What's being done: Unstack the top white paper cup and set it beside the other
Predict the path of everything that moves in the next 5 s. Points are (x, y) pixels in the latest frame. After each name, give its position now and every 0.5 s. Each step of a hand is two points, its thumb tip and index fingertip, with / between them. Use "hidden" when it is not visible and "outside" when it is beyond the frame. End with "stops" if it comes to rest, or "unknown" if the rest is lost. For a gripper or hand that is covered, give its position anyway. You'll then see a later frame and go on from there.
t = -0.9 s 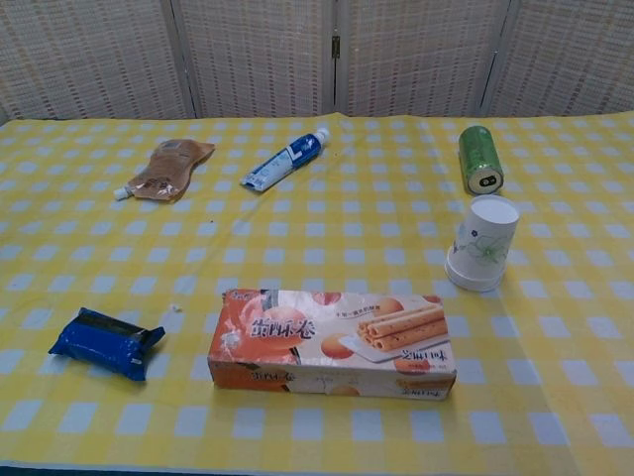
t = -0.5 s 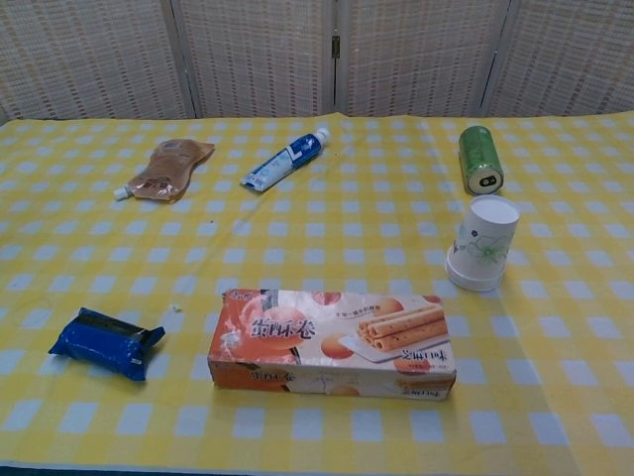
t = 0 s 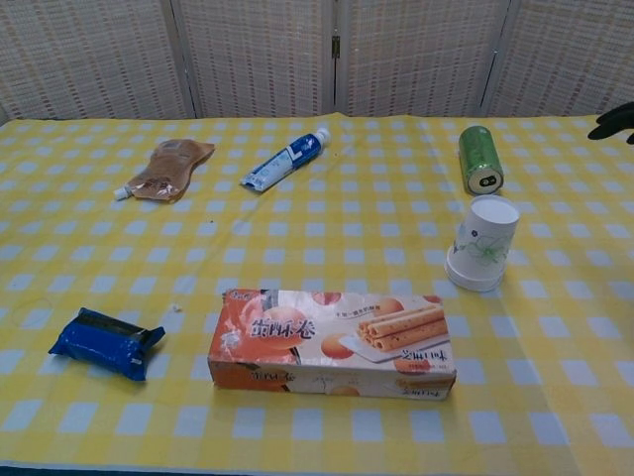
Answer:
white floral paper cup: (483, 241) (483, 241) (483, 241) (482, 241) (482, 216) (471, 165) (436, 209) (417, 240) (416, 243) (413, 247) (411, 249)
silver and black robot hand: (632, 206)/(588, 137) (560, 223)/(501, 164) (521, 228)/(471, 185) (509, 228)/(470, 199) (512, 204)/(473, 176) (509, 150)/(464, 119) (465, 194)/(425, 166) (440, 226)/(406, 201) (437, 230)/(403, 205) (448, 216)/(406, 177) (467, 193)/(415, 134)

